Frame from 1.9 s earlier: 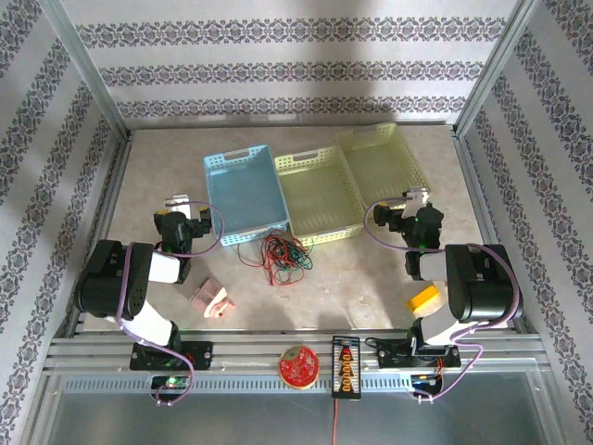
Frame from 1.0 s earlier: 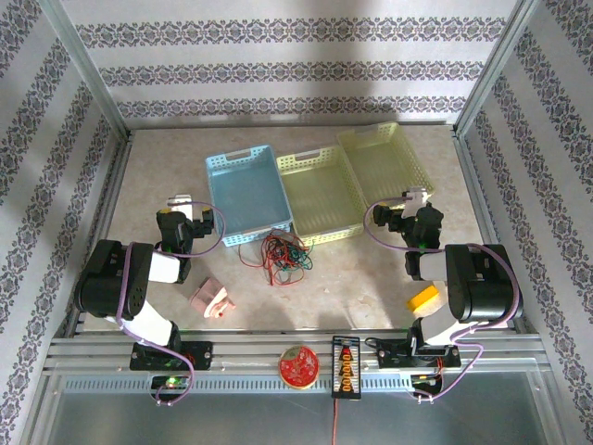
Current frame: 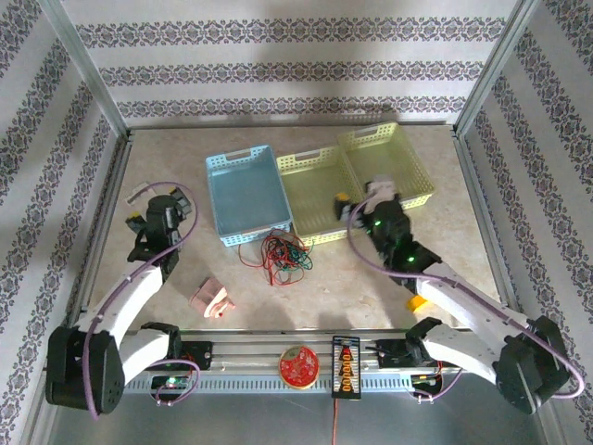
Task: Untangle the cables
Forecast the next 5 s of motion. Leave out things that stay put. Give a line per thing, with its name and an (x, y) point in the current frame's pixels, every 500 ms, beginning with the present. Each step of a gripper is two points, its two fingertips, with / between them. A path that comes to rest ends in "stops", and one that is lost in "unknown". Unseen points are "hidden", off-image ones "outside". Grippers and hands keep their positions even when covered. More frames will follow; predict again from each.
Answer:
red cable: (274, 254) (275, 254) (276, 254) (277, 254) (279, 254) (287, 257) (289, 260) (288, 261) (288, 261) (290, 261) (296, 254)
red cable: (280, 262) (280, 262) (280, 262) (280, 263) (282, 264) (285, 273) (287, 277) stops
red cable: (264, 255) (265, 256) (265, 256) (266, 257) (267, 258) (270, 265) (271, 269) (272, 269) (273, 269) stops
black cable: (285, 254) (286, 254) (286, 255) (286, 255) (287, 255) (291, 256) (293, 258) (294, 258) stops
robot's left gripper: (140, 211)/(171, 193) (234, 240)/(266, 239) (256, 239)/(287, 246) (255, 241)/(286, 247) (256, 242)/(286, 249) (261, 251)/(289, 260) (269, 258)/(291, 266) stops
robot's right gripper: (343, 194)/(378, 191) (300, 250)/(314, 243) (298, 239)/(309, 235) (295, 239)/(303, 237) (299, 241)/(299, 241) (307, 231)/(307, 231) (310, 239)/(310, 239) (306, 243)/(315, 240) (307, 246)/(317, 243) (312, 250)/(315, 249) (322, 231)/(323, 231)

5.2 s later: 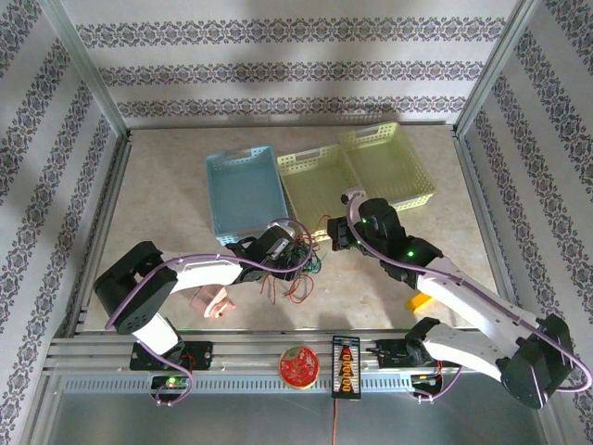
yellow-green plastic basket: (386, 169) (386, 169) (386, 169) (386, 169) (386, 169) (386, 169) (386, 169) (386, 169) (386, 169) (388, 170) (400, 178)
red cable: (300, 250) (328, 220) (354, 203) (389, 196) (419, 186) (428, 155) (431, 124) (406, 116) (382, 175) (383, 185) (390, 194)
robot's right gripper: (328, 222)/(328, 222) (342, 202)/(342, 202) (382, 187)/(382, 187) (434, 171)/(434, 171) (480, 167)/(480, 167) (508, 162)/(508, 162) (468, 83)/(468, 83) (426, 93)/(426, 93) (402, 171)/(402, 171) (391, 184)/(391, 184) (389, 200)/(389, 200)

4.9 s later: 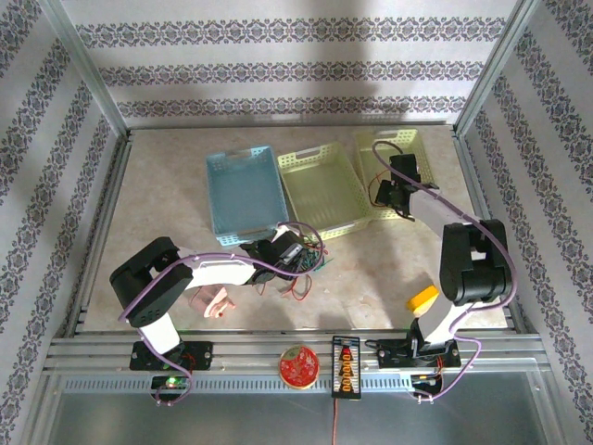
blue plastic basket: (247, 195) (246, 194) (246, 194) (246, 195) (246, 195) (245, 195) (244, 196) (235, 195) stops
yellow-green plastic basket: (324, 191) (324, 186) (324, 187) (322, 187) (322, 187) (322, 187) (320, 187) (310, 186) stops
yellow-green plastic basket: (396, 173) (419, 196) (418, 197) (414, 201) (413, 202) (412, 201) (405, 193) (385, 188) stops
red cable: (387, 190) (398, 210) (398, 210) (396, 212) (396, 212) (395, 211) (390, 205) (372, 202) stops
red cable: (288, 261) (287, 258) (287, 258) (284, 258) (284, 258) (284, 258) (284, 258) (284, 258) (279, 261) stops
green cable: (311, 258) (313, 248) (312, 248) (309, 247) (309, 247) (309, 247) (309, 247) (308, 247) (303, 249) stops
black cable: (305, 254) (307, 246) (306, 245) (303, 244) (303, 244) (303, 244) (303, 244) (302, 244) (297, 246) stops
robot's left gripper: (270, 252)/(292, 262) (272, 241)/(296, 251) (271, 241)/(295, 251) (262, 240)/(287, 249) (261, 241)/(286, 249) (260, 242)/(286, 250) (260, 242)/(286, 250) (263, 244)/(288, 253) (265, 245)/(292, 257) (242, 232)/(274, 234) (220, 238)/(253, 233)
robot's right gripper: (390, 197)/(390, 197) (387, 209)/(387, 209) (381, 209)/(381, 209) (377, 217)/(377, 217) (402, 194)/(421, 203) (445, 206)/(459, 219) (426, 193)/(439, 204) (410, 193)/(427, 201) (344, 209)/(363, 209) (298, 238)/(313, 231) (295, 239)/(306, 233)

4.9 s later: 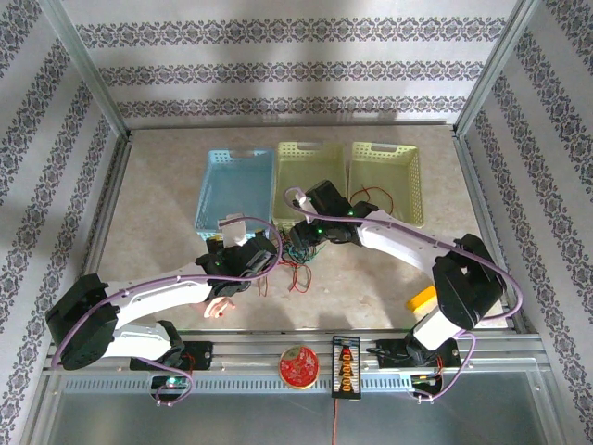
red cable: (293, 267) (293, 267) (293, 264) (296, 256) (304, 234) (324, 207) (331, 203) (337, 198) (351, 182) (375, 165) (399, 154)
red cable: (276, 261) (276, 261) (276, 261) (278, 261) (283, 261) (289, 260) (295, 259) (301, 259) stops
green cable: (300, 250) (300, 250) (302, 251) (304, 251) (307, 251) (316, 251) (323, 259) (330, 266) stops
black cable: (295, 247) (295, 247) (296, 247) (299, 248) (303, 247) (310, 246) (321, 253) (332, 260) (330, 259) stops
robot's left gripper: (221, 237)/(254, 233) (224, 239)/(257, 236) (246, 236)/(278, 238) (261, 239)/(291, 245) (264, 238)/(294, 245) (266, 238)/(296, 244) (267, 238)/(298, 245) (294, 239)/(321, 255) (301, 239)/(326, 253) (294, 238)/(319, 250) (291, 239)/(316, 250)
robot's right gripper: (294, 237)/(307, 231) (294, 240)/(303, 235) (298, 238)/(300, 237) (306, 219)/(306, 219) (319, 194)/(319, 194) (343, 175)/(343, 175) (365, 162)/(365, 162) (359, 164)/(360, 164) (361, 160)/(361, 160) (399, 136)/(399, 136) (441, 107)/(441, 107)

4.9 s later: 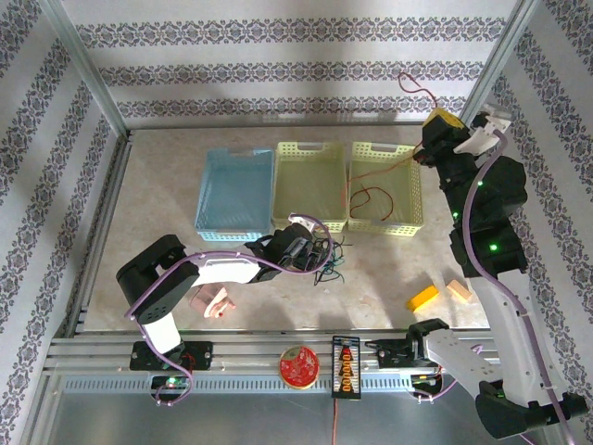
red cable: (400, 150) (392, 169) (384, 188) (380, 194) (378, 197) (375, 200) (377, 200) (380, 199) (384, 197) (389, 194) (394, 190)
robot's right gripper: (435, 111)/(435, 111) (440, 92)/(440, 92) (411, 138)/(412, 139) (394, 177)/(395, 177) (387, 199)/(391, 201) (389, 176)/(405, 184) (347, 212)/(361, 214) (342, 227)/(350, 230) (344, 227)/(345, 227) (366, 200)/(367, 201) (385, 177)/(386, 177)

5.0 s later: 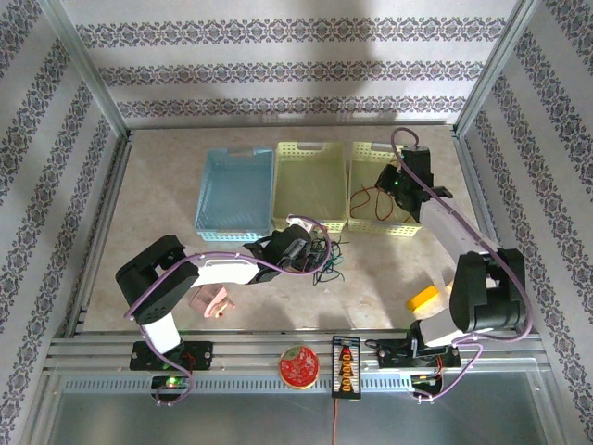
red cable: (304, 256) (303, 256) (303, 256) (302, 257) (301, 258) (301, 258) (300, 253) (297, 228) (307, 191) (348, 162) (375, 192)
robot's left gripper: (289, 240)/(314, 251) (289, 240)/(314, 251) (288, 239)/(313, 251) (272, 227)/(303, 237) (269, 247)/(298, 263) (270, 260)/(292, 275) (287, 258)/(287, 258) (279, 229)/(279, 229) (276, 192)/(276, 192) (330, 162)/(330, 162) (352, 176)/(376, 182)
robot's right gripper: (385, 176)/(386, 177) (384, 182)/(397, 190) (375, 196)/(393, 201) (319, 229)/(336, 225) (316, 238)/(333, 234) (317, 238)/(333, 236) (316, 239)/(332, 237) (322, 247)/(339, 245) (330, 245)/(347, 244) (371, 214)/(393, 219) (387, 221)/(408, 228)

